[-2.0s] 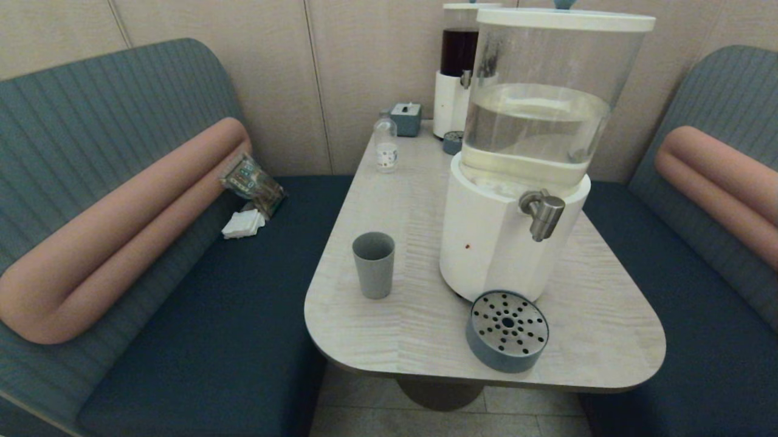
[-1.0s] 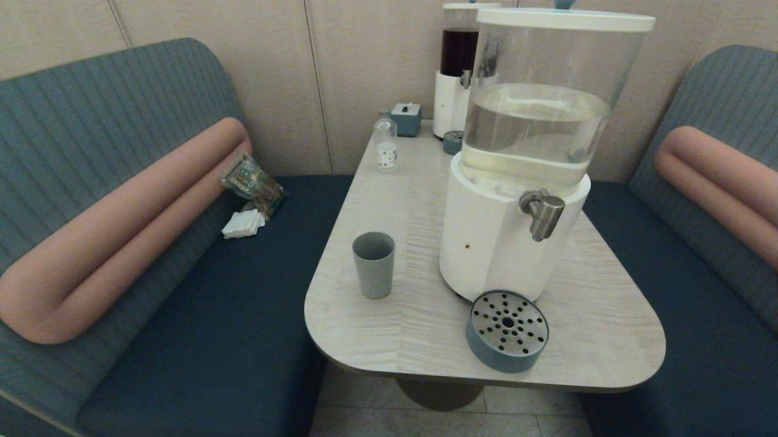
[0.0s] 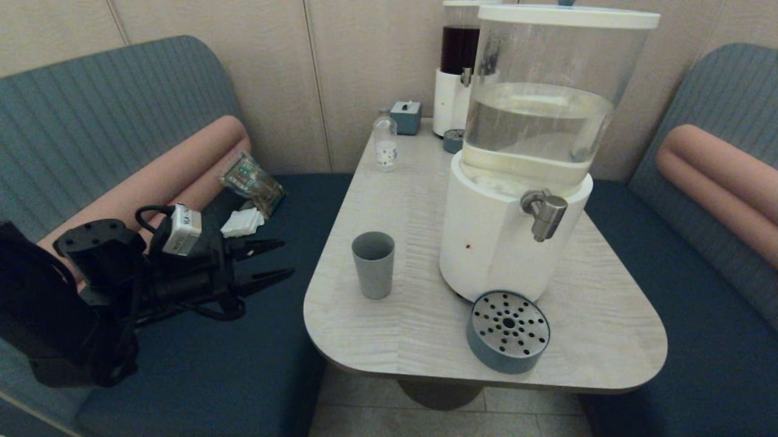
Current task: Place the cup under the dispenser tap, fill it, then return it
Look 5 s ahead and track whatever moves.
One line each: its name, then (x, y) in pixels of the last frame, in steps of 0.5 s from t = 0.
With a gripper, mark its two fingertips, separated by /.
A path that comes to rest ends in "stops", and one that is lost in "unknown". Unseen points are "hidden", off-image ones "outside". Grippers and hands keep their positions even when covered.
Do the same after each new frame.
grey cup: (374, 265) (374, 265) (374, 265) (374, 265) (374, 265) (380, 264) (408, 261) (436, 258) (465, 265) (495, 274) (503, 276)
robot's left gripper: (283, 241)/(290, 266) (316, 257)/(324, 292) (346, 265)/(353, 304) (359, 245)/(370, 282) (370, 245)/(383, 281) (378, 244)/(391, 279) (382, 243)/(391, 265) (428, 242)/(440, 271) (496, 244)/(519, 279) (501, 260)/(522, 293) (507, 259)/(527, 290)

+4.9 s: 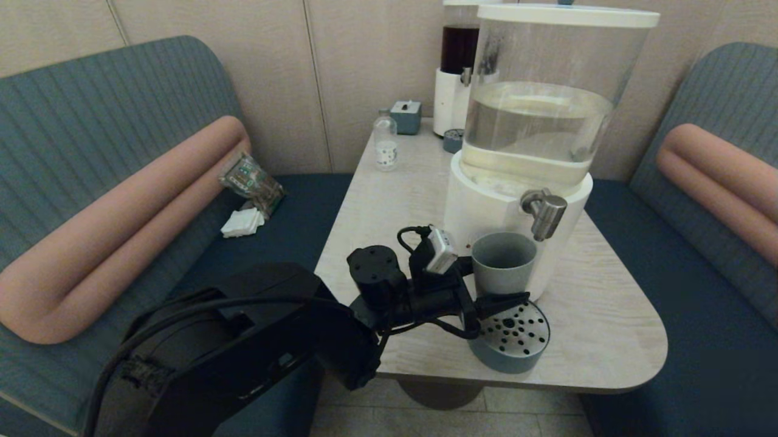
grey cup: (502, 273) (507, 284) (515, 284) (518, 286) stops
robot's left gripper: (506, 258)/(526, 290) (510, 271)/(529, 301) (517, 272)/(537, 302) (515, 277)/(539, 314) (511, 274)/(541, 318) (497, 271)/(530, 318) (484, 280)/(519, 331) (453, 301)/(488, 357) (347, 260)/(384, 309) (227, 234)/(253, 253) (65, 257)/(66, 257)

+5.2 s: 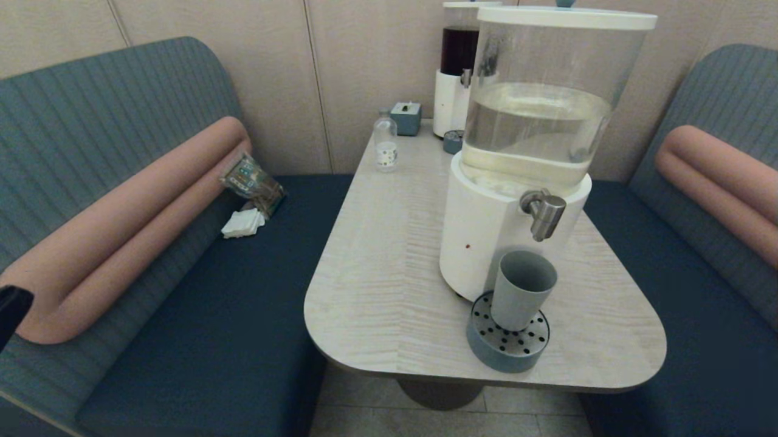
robot's left gripper: (21, 289)/(22, 290) outside outside stops
robot's right gripper: outside outside outside outside outside outside outside outside (740, 165)/(741, 165) (650, 184)/(652, 183) (613, 180)/(614, 180)

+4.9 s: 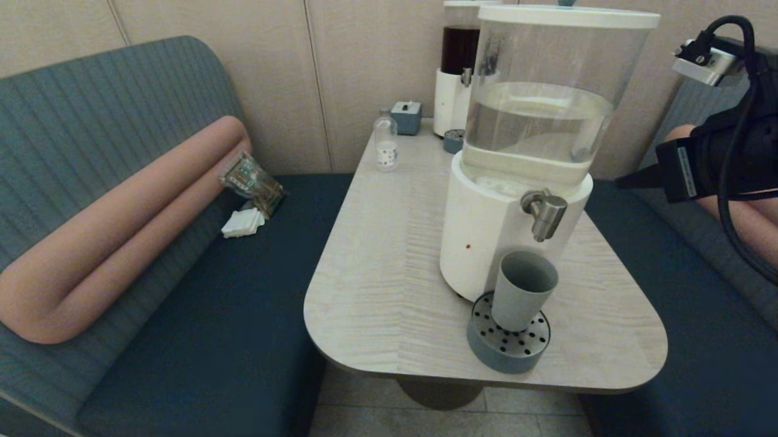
robot's right gripper: (616, 178)/(617, 178) (589, 185)/(590, 185) (560, 191)/(561, 190) (547, 189)/(549, 188) (537, 188)/(538, 187) (531, 188)/(532, 188) (523, 191)/(524, 191) (519, 193)/(520, 193) (515, 185)/(516, 185) stops

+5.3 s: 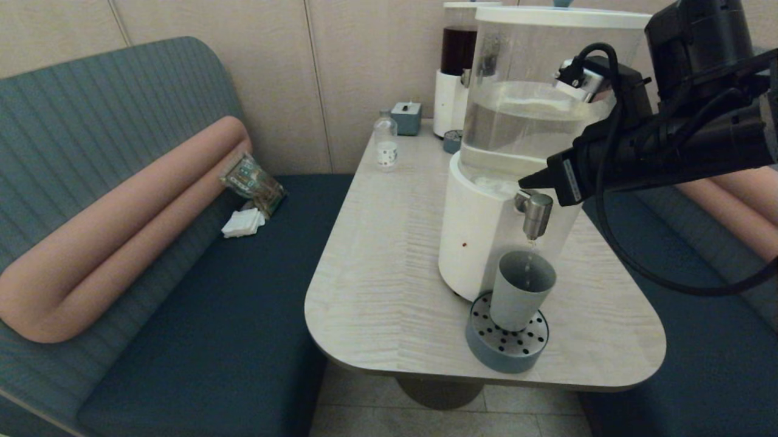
robot's right gripper: (527, 175)/(528, 175) (570, 171)/(571, 171) (686, 189)/(687, 189) outside outside outside outside outside outside stops

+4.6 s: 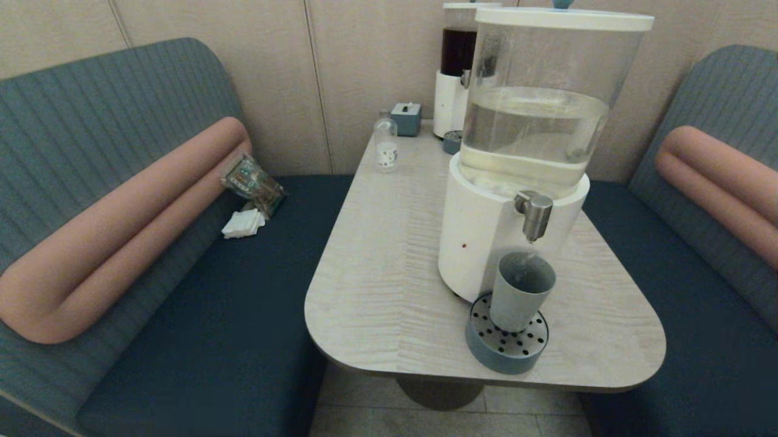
robot's left gripper: outside outside (228, 114)/(229, 115) (451, 135)/(452, 136) (494, 186)/(495, 187) (509, 196)/(510, 197) (515, 196)/(516, 197) (518, 196)/(519, 197) (520, 197)/(521, 198) (524, 194)/(525, 195) (530, 192)/(531, 193)

